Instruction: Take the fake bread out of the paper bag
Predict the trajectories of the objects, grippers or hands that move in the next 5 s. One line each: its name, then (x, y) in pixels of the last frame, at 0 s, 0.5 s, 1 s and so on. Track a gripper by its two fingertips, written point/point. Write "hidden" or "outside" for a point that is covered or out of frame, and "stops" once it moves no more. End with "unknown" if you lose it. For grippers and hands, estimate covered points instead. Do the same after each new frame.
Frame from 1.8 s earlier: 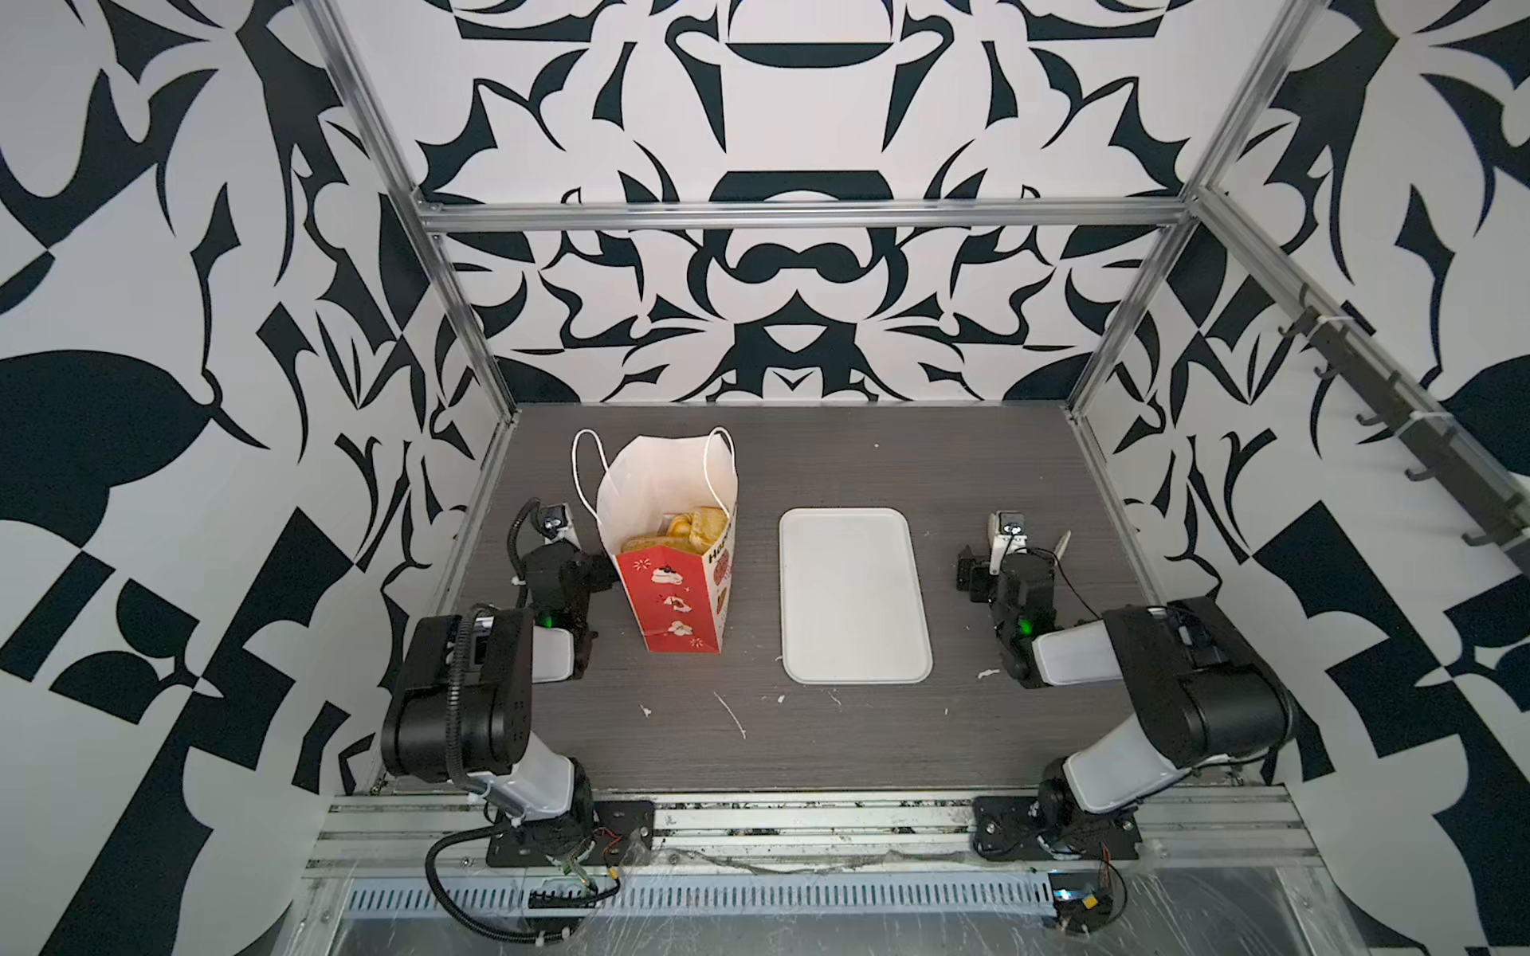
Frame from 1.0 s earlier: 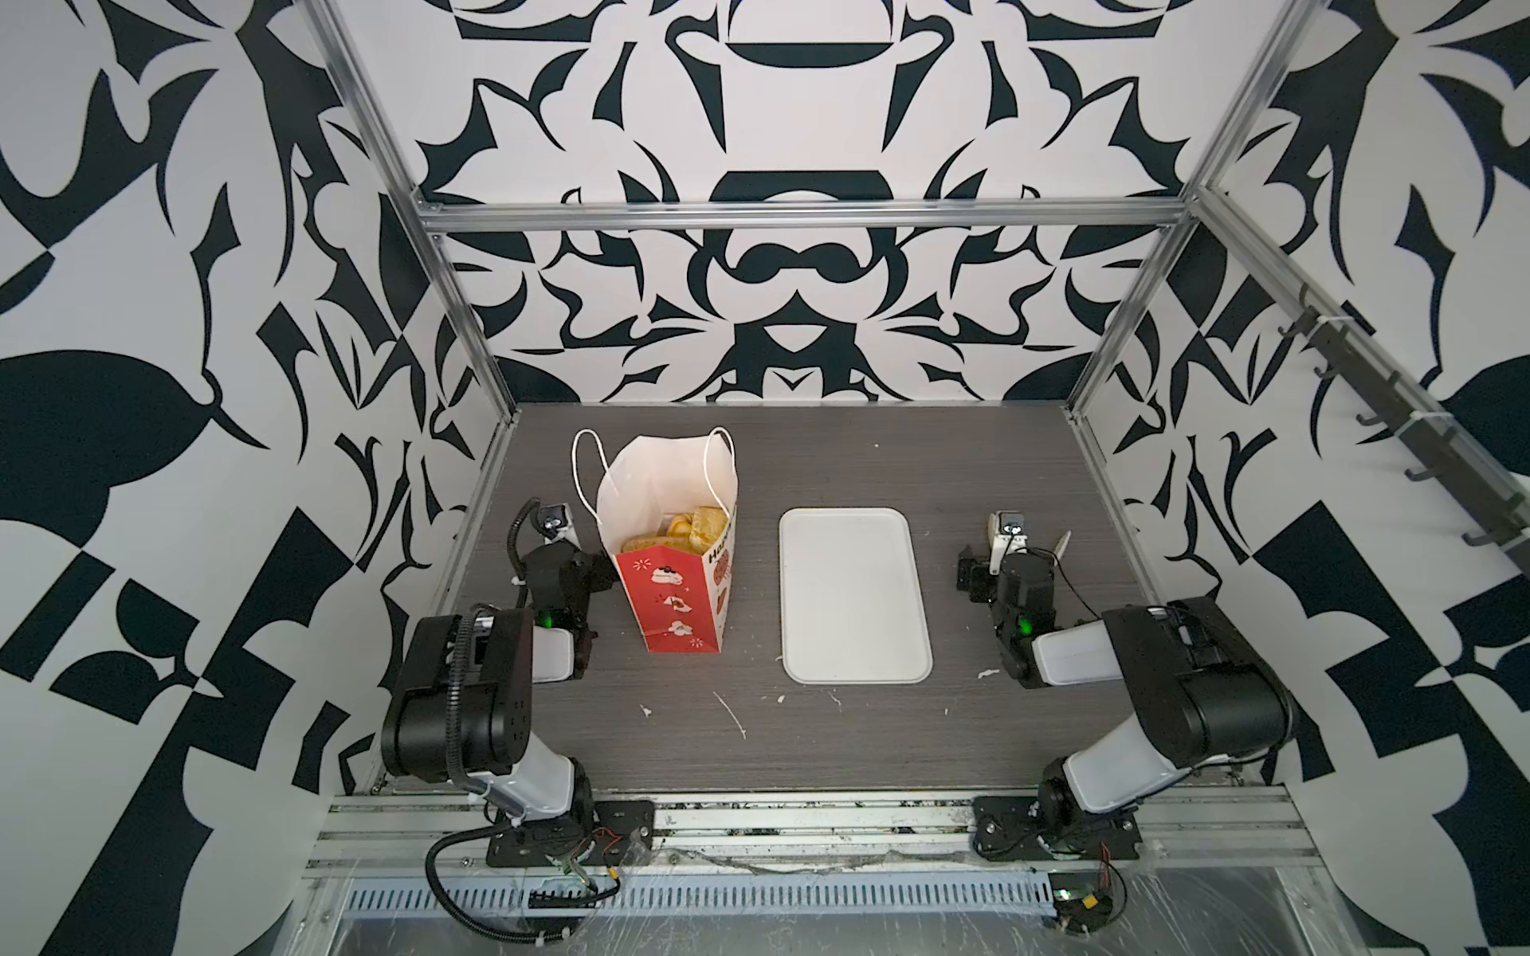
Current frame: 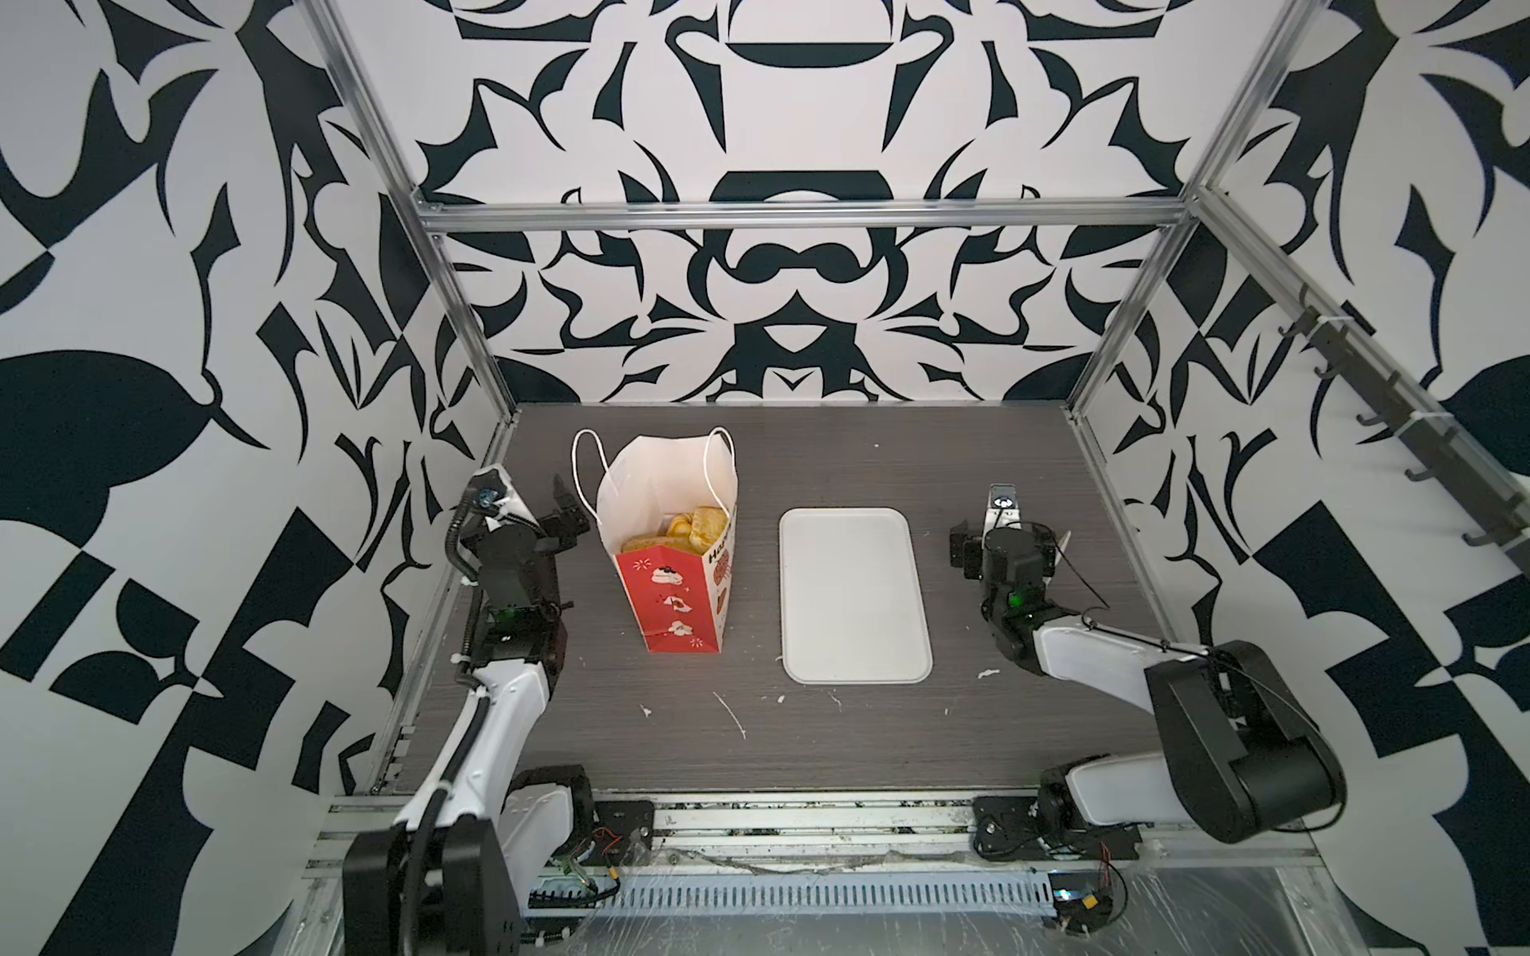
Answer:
red and white paper bag: (669, 540) (669, 540) (669, 540) (669, 540) (674, 537) (677, 525) (677, 493) (678, 454) (705, 456) (716, 484) (693, 507)
long yellow ridged bread: (705, 528) (705, 528) (705, 528) (705, 528) (709, 528) (708, 530) (704, 509) (700, 478) (719, 479) (726, 509) (704, 532)
golden orange bread piece: (662, 543) (662, 543) (662, 543) (662, 543) (664, 542) (660, 533) (658, 496) (658, 460) (690, 469) hidden hidden
robot's left gripper: (490, 504)/(556, 479) (495, 488)/(557, 465) (558, 512)/(606, 495) (586, 507)/(629, 495) (609, 503)/(621, 501) (620, 471)/(621, 471) (639, 415)/(640, 415) (653, 378)/(655, 378) (692, 407)/(693, 408) (734, 455)/(735, 456) (711, 497)/(712, 498)
robot's right gripper: (970, 524)/(1033, 526) (962, 519)/(1024, 522) (957, 530)/(1017, 532) (954, 534)/(1014, 537) (952, 538)/(1011, 540) (951, 538)/(1010, 540) (950, 538)/(1009, 540) (950, 540)/(1009, 542) (951, 538)/(1010, 541) (948, 546)/(1006, 549) (979, 547)/(1043, 556)

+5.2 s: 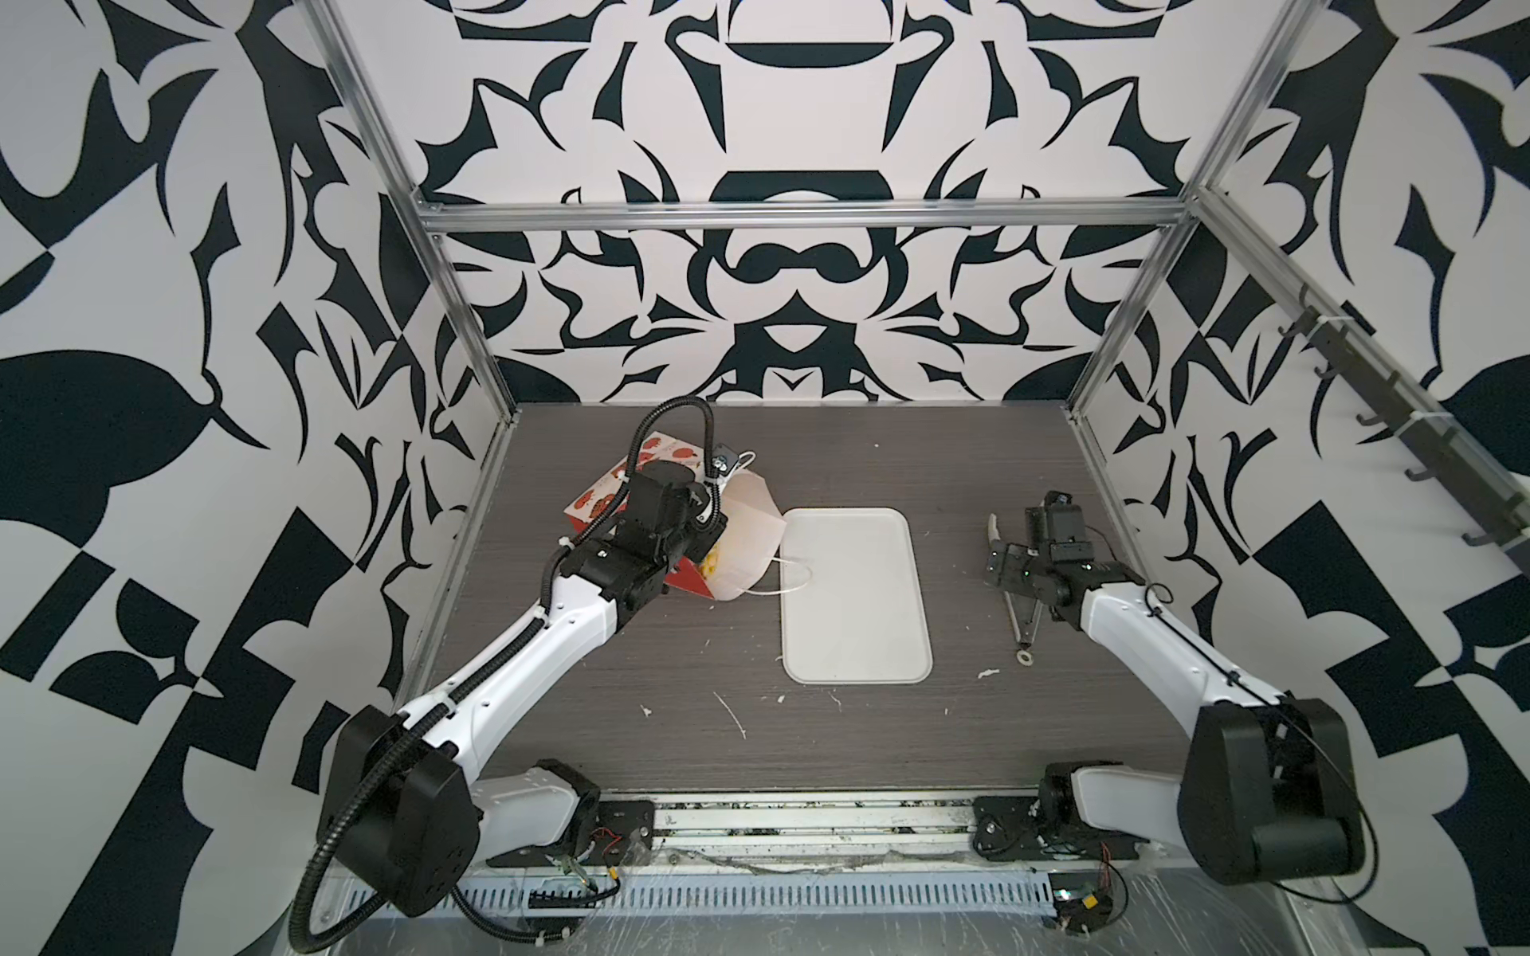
metal tongs with cream tips: (1026, 583) (1026, 583) (1026, 583) (1023, 588) (1006, 584) (921, 565) (847, 572) (800, 592) (767, 593) (751, 581) (751, 575)
robot's right gripper: (998, 563)/(1062, 578) (996, 584)/(1057, 606) (995, 604)/(1039, 621) (1013, 610)/(1026, 614) (1011, 606)/(1025, 610) (917, 572)/(929, 570) (858, 634)/(867, 627) (814, 636)/(823, 631) (782, 616)/(793, 611) (772, 611)/(785, 605) (775, 602)/(789, 596)

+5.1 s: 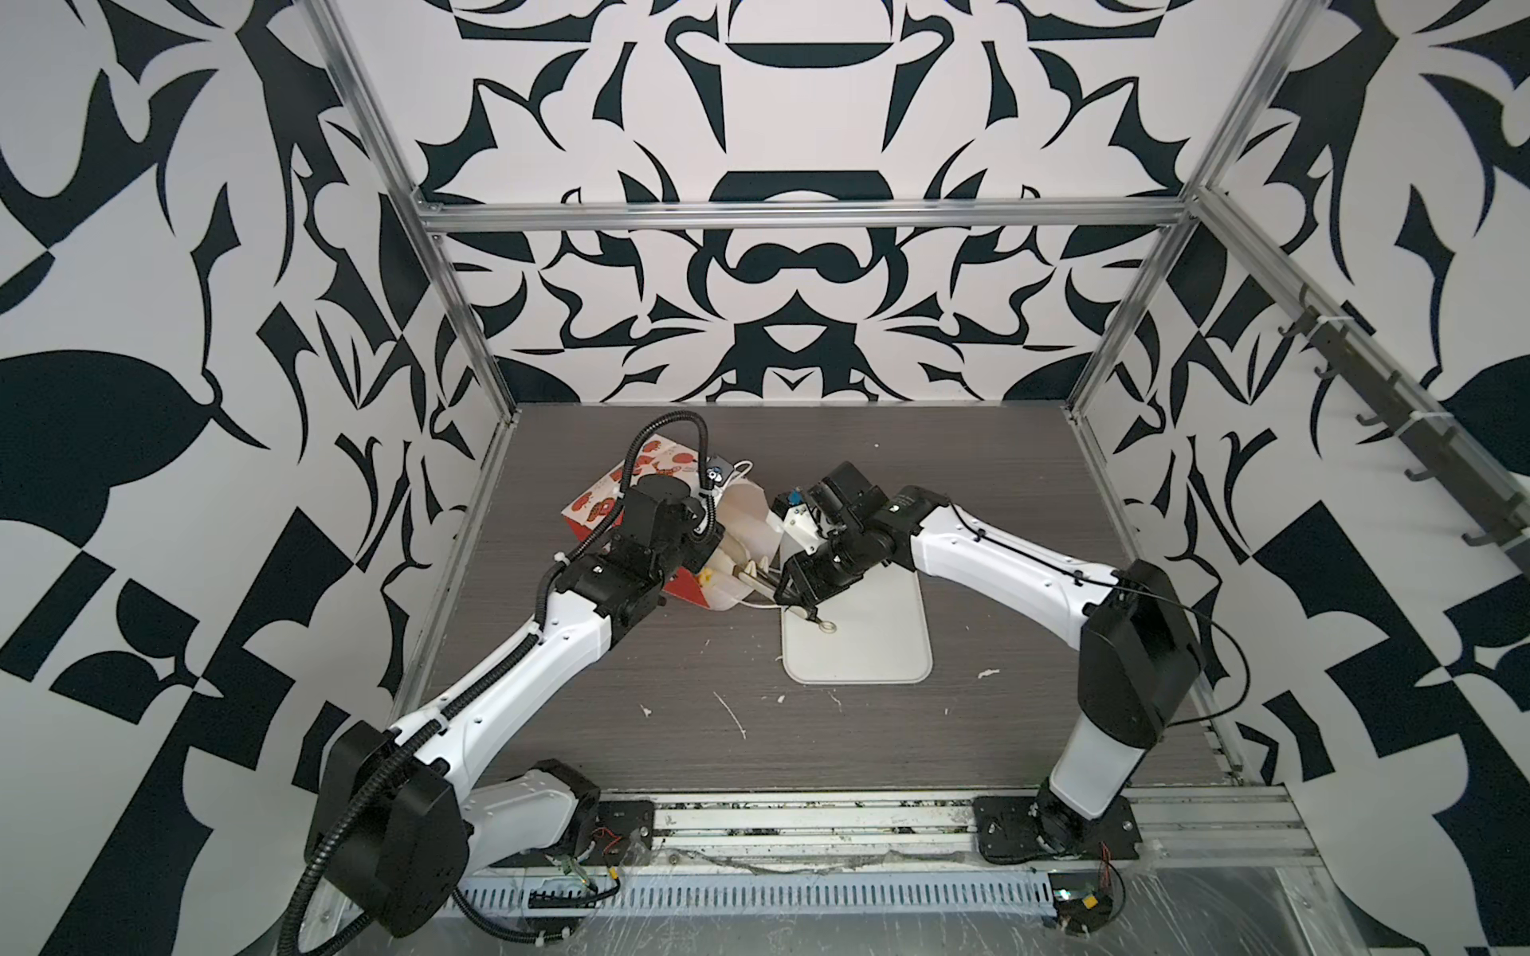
metal tongs with cream tips: (751, 574) (756, 574) (756, 576) (751, 574) (755, 568) (777, 559) (808, 578) (822, 577) (809, 591) (798, 582) (794, 577)
long yellow ridged bread: (688, 547) (688, 547) (688, 547) (688, 547) (691, 541) (708, 528) (734, 540) (744, 538) (736, 560) stops
robot's right gripper: (777, 600)/(790, 594) (779, 593)/(794, 586) (783, 598)/(797, 592) (779, 602)/(791, 598) (778, 595)/(787, 592) (794, 574)/(803, 571) (825, 599)/(834, 597) (838, 591)/(846, 590) (825, 608)/(834, 608) (815, 593)/(830, 589) (816, 591)/(830, 585)

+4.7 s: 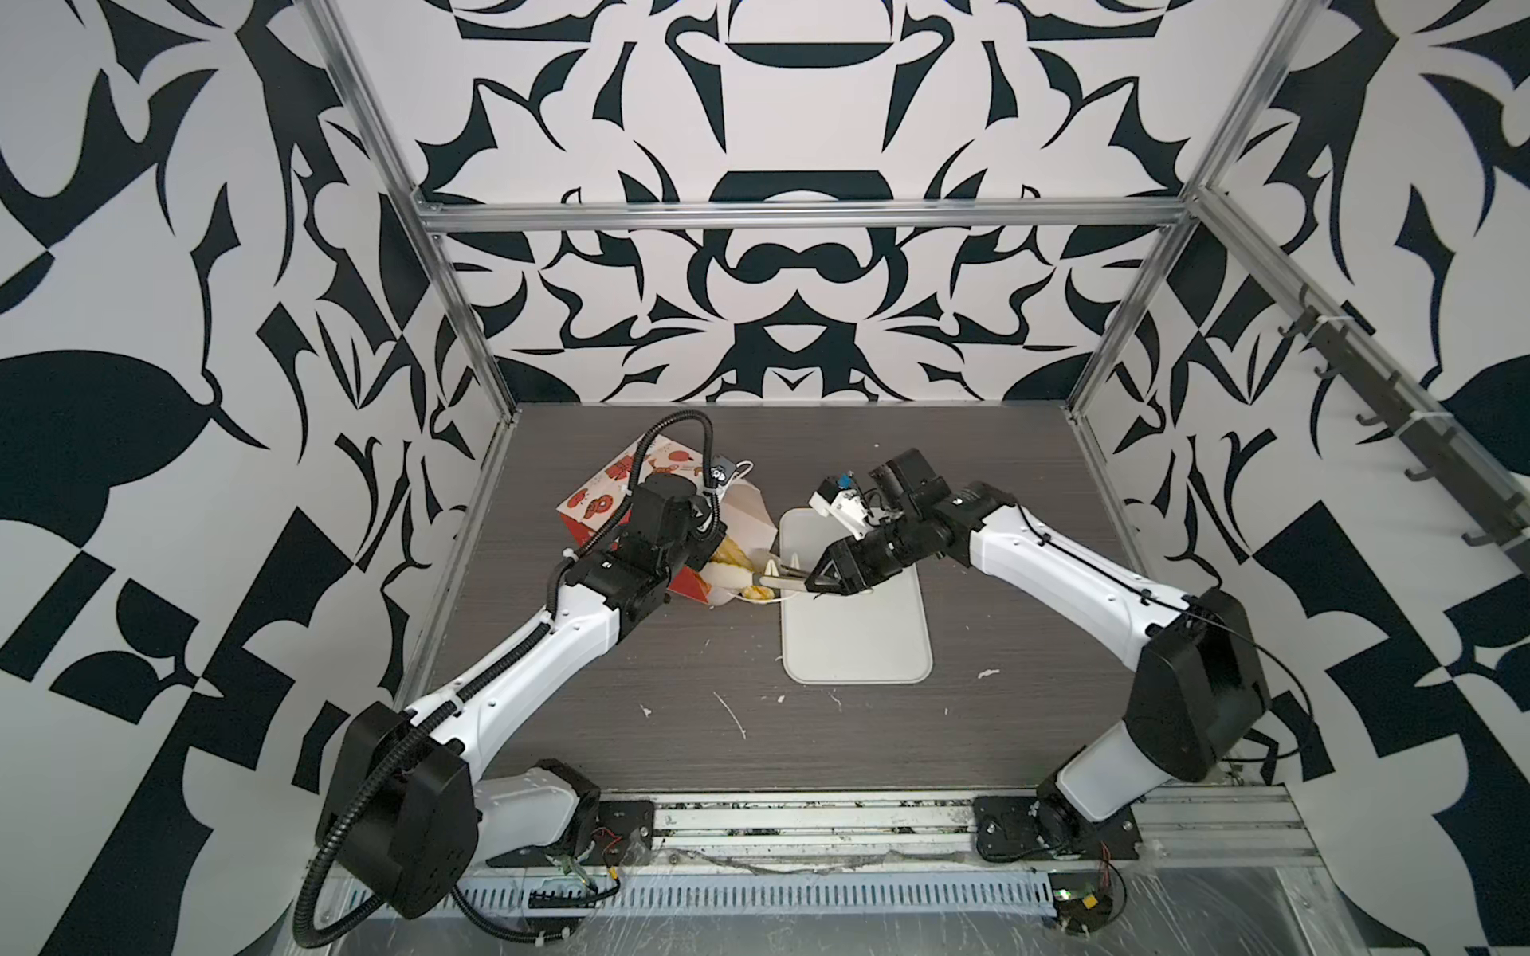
metal tongs with cream tips: (787, 576) (799, 578) (790, 584) (784, 586) (784, 583) (822, 562) (865, 595) (894, 617) (892, 643) stops
long yellow ridged bread: (736, 564) (736, 564) (735, 562) (731, 562) (729, 559) (748, 535) (787, 554) (815, 559) (820, 586) stops
robot's right gripper: (809, 586)/(825, 580) (817, 586)/(831, 580) (811, 589)/(825, 582) (802, 588)/(816, 579) (803, 589)/(813, 582) (827, 569)/(837, 564) (876, 604)/(887, 601) (907, 628)/(918, 626) (902, 651)/(913, 652) (912, 648)/(921, 652) (915, 647)/(932, 653)

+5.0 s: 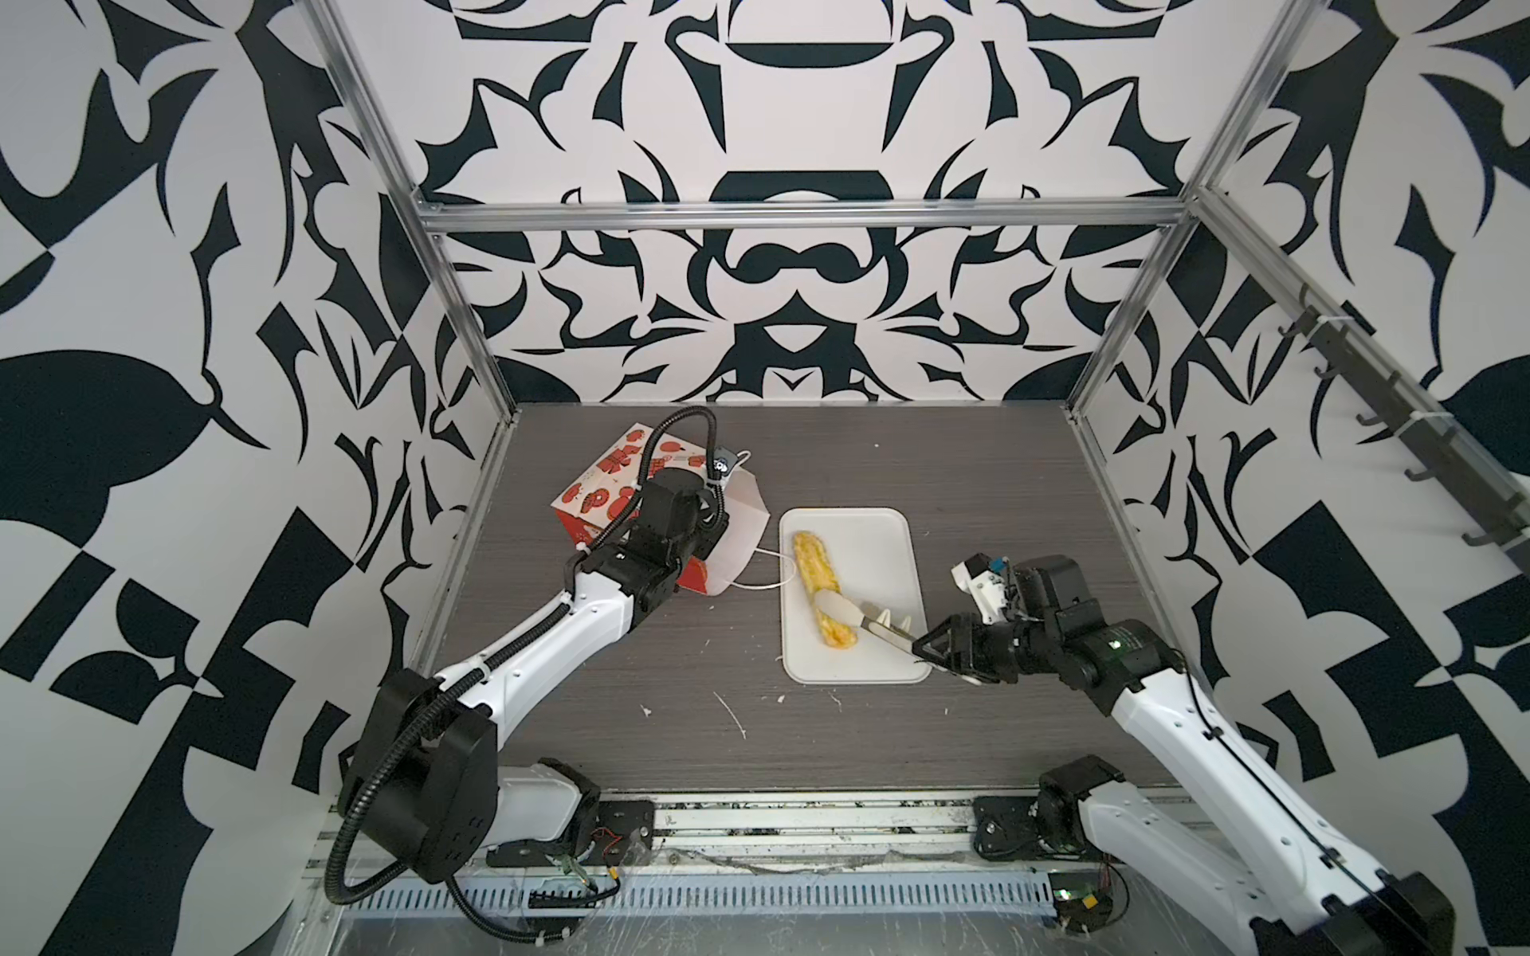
metal tongs with cream tips: (894, 633) (911, 626) (898, 613) (875, 597) (904, 588) (988, 590) (982, 604) (978, 618) (978, 617) (978, 617) (947, 563)
robot's right gripper: (915, 647)/(932, 653) (923, 637)/(938, 641) (919, 611)/(931, 612) (858, 610)/(870, 606) (903, 578)/(917, 573) (986, 608)/(1003, 609) (976, 631)/(992, 633) (972, 645)/(990, 647) (969, 646)/(992, 650) (969, 644)/(984, 646) (953, 589)/(968, 590)

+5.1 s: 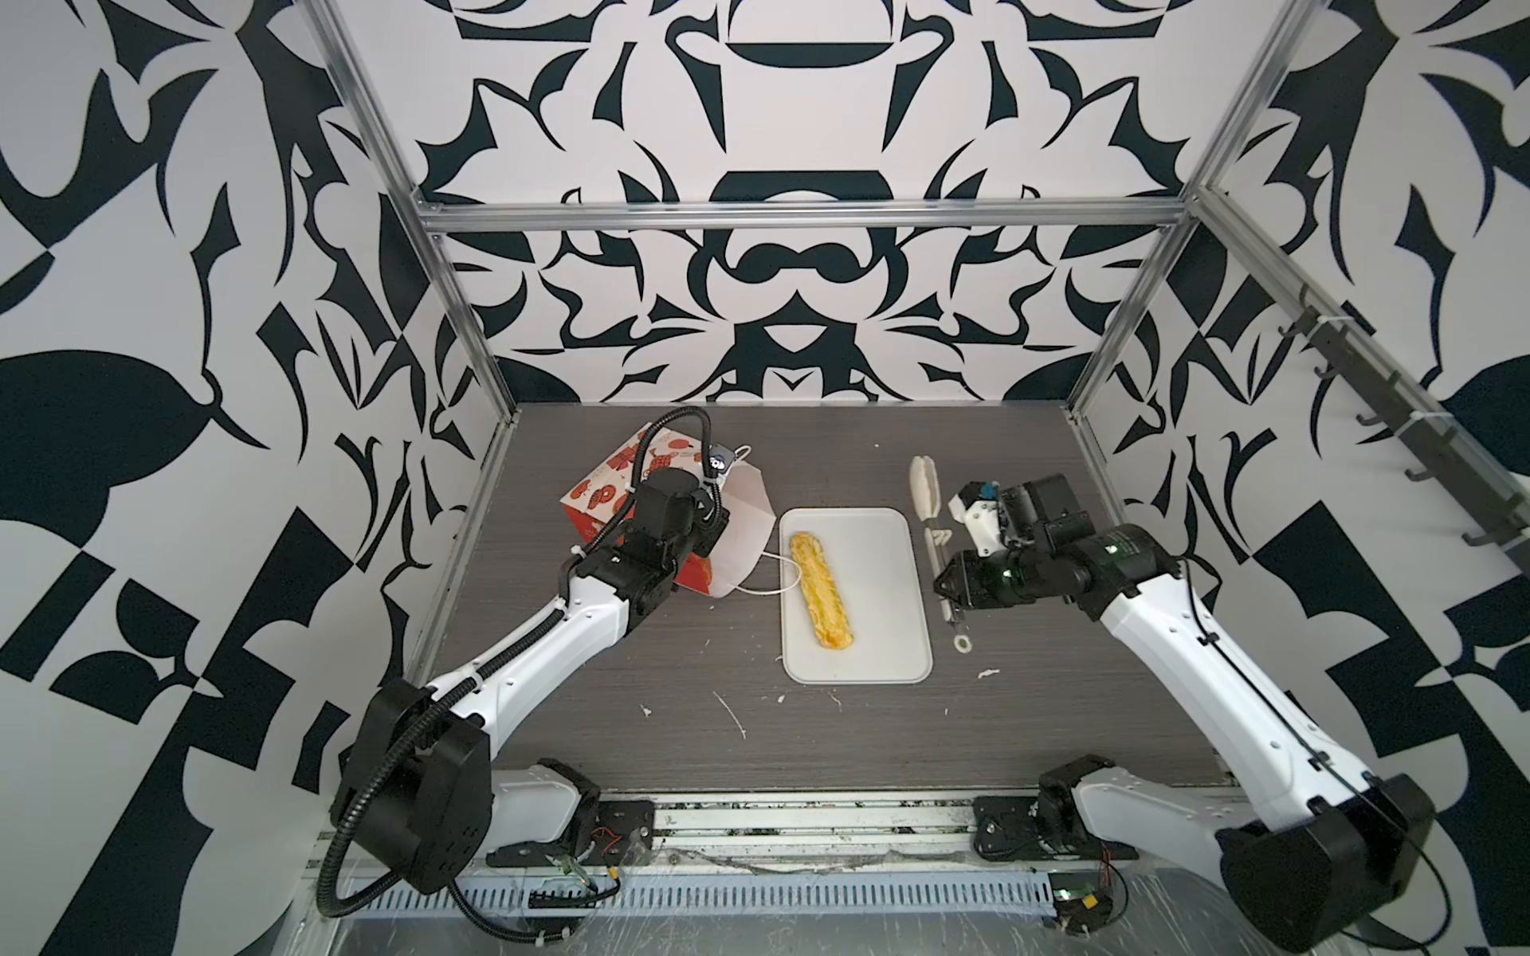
metal tongs with cream tips: (940, 550) (832, 605) (789, 617) (765, 600) (760, 595) (765, 588) (767, 585) (762, 591) (756, 593) (775, 580) (801, 581)
golden orange bread piece: hidden (696, 552) (700, 557) (696, 554) hidden hidden hidden hidden hidden (715, 545) (734, 538)
robot's right gripper: (934, 588)/(948, 587) (845, 648)/(853, 641) (801, 656)/(810, 650) (778, 635)/(787, 631) (777, 630)/(787, 626) (785, 608)/(796, 607) (785, 607)/(795, 607) (783, 613)/(793, 614) (779, 619)/(787, 620) (790, 604)/(797, 604) (823, 602)/(831, 602)

